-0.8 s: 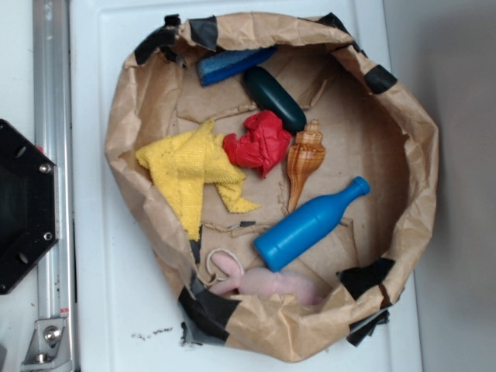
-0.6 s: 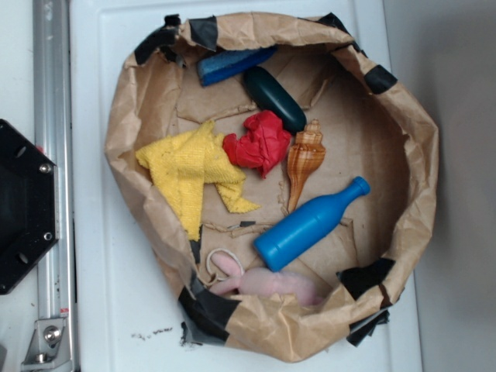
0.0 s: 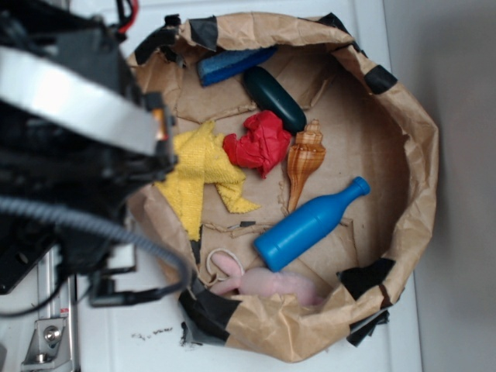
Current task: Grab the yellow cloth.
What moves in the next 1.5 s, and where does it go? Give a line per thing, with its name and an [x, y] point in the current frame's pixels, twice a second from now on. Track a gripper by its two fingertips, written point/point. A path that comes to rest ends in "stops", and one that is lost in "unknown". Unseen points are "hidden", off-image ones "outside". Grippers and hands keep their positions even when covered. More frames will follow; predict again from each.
black robot gripper: [151, 112]/[139, 178] [215, 115]/[206, 175] [208, 129]/[195, 190] [211, 139]/[197, 195]

